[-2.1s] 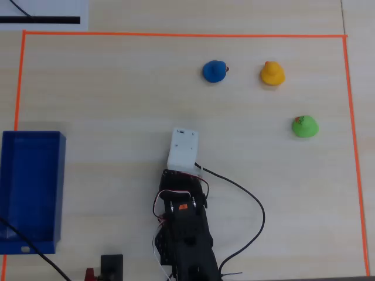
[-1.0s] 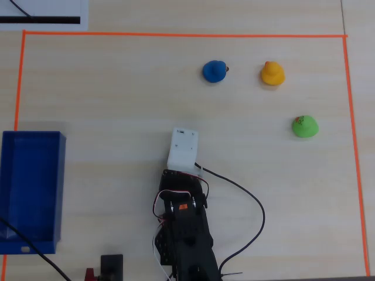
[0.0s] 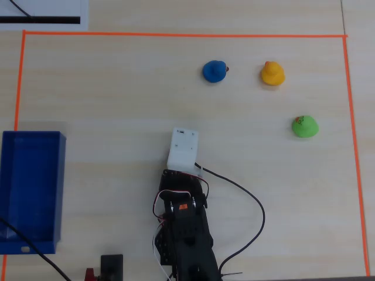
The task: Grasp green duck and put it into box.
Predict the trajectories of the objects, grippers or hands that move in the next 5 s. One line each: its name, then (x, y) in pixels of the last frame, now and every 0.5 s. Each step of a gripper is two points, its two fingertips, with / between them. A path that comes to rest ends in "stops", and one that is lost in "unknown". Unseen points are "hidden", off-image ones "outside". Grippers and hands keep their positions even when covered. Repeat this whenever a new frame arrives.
gripper: (177, 173)/(176, 173) (177, 173)/(176, 173) (177, 173)/(176, 173) (177, 174)/(177, 174) (183, 174)/(183, 174) (202, 146)/(202, 146) (290, 104)/(271, 91) (342, 117)/(317, 96) (330, 128)/(306, 107) (320, 133)/(301, 114) (322, 131)/(318, 126)

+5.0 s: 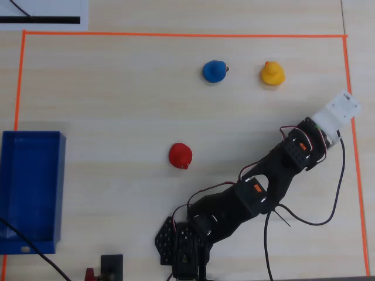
green rubber duck: (308, 128) hidden hidden hidden hidden hidden hidden (43, 214) stops
gripper: (322, 131)/(318, 126) (284, 104)/(281, 99) (133, 128)/(127, 125) (51, 173)/(44, 173) (39, 196)/(33, 197) (47, 208)/(37, 210) (47, 179)/(17, 184) (139, 102)/(139, 102) (167, 137)/(167, 137) (179, 135)/(178, 135) (183, 156)/(183, 156)

